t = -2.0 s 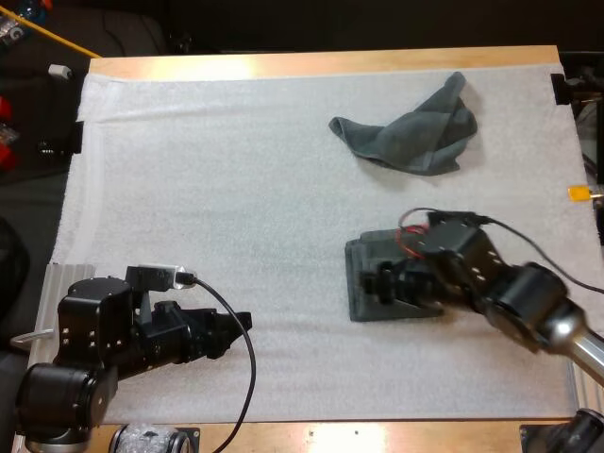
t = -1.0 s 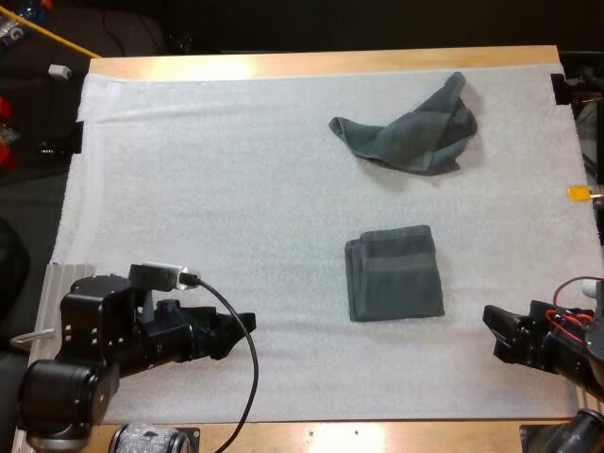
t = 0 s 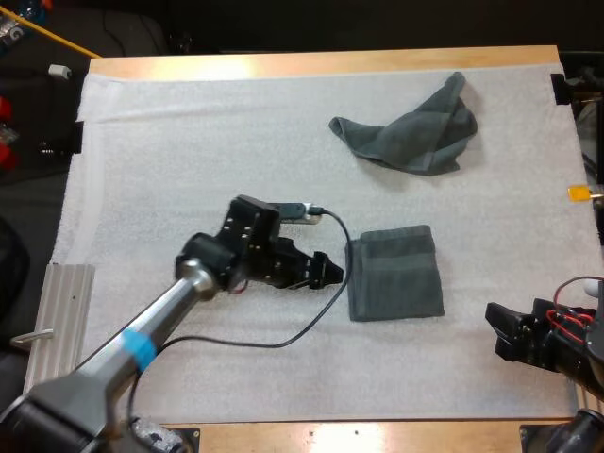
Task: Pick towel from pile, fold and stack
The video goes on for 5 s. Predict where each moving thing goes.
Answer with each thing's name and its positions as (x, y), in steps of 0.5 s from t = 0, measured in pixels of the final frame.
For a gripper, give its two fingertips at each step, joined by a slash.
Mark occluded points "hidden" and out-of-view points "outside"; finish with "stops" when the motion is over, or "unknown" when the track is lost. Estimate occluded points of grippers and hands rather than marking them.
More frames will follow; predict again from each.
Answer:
folded dark green towel: (394, 274) (394, 274) (395, 274) (398, 274) (392, 276) (308, 279) (206, 275) (177, 280) (173, 281) stops
robot's left gripper: (316, 272)/(350, 266) (336, 281)/(366, 269) (353, 287)/(382, 272) (377, 297)/(407, 282) (386, 295)/(388, 295) (279, 269)/(281, 269) (161, 288)/(163, 287) (126, 283)/(150, 277) (132, 291)/(170, 279) (152, 296)/(190, 287) (148, 270)/(186, 263)
robot's right gripper: (486, 311)/(532, 294) (486, 311)/(532, 294) (486, 311)/(532, 294) (486, 311)/(532, 294) (484, 313)/(530, 295) (484, 312)/(530, 296) (466, 320)/(507, 302) (452, 322)/(488, 300) stops

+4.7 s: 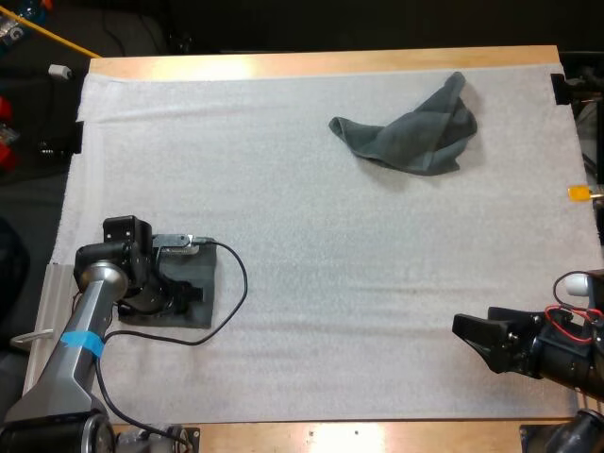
robot's left gripper: (150, 299)/(188, 291) (152, 244)/(189, 237) (161, 246)/(196, 237) (159, 241)/(194, 232) (136, 201)/(177, 194) (123, 225)/(168, 220) (142, 228)/(186, 227) (156, 229)/(200, 232) (151, 228)/(196, 232) (132, 253)/(181, 259) (99, 338)/(156, 349)
robot's right gripper: (451, 323)/(486, 301) (451, 323)/(486, 301) (451, 323)/(486, 301) (453, 320)/(489, 299) (453, 320)/(489, 299) (445, 325)/(481, 303) (392, 274)/(428, 251) (465, 212)/(506, 202) (556, 206)/outside (565, 234)/outside (574, 307)/outside

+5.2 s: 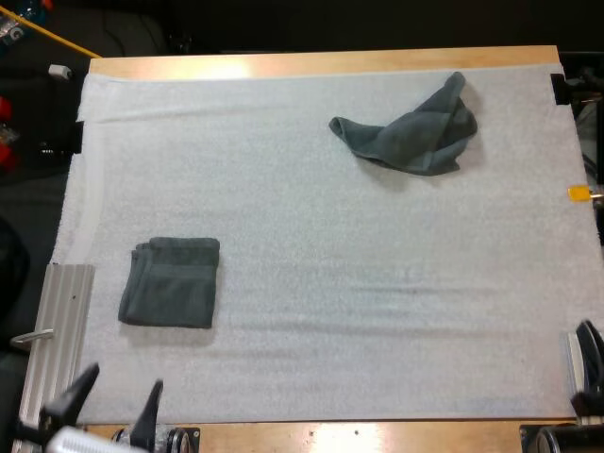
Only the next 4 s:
robot's left gripper: (97, 378)/(155, 391) (105, 413)/(160, 425) (107, 402)/(162, 414) (127, 337)/(177, 348) (144, 327)/(190, 336) stops
robot's right gripper: (582, 330)/outside (593, 385)/outside (590, 381)/outside (573, 325)/outside (546, 320)/(600, 308) (547, 318)/(601, 306) (556, 315)/outside stops

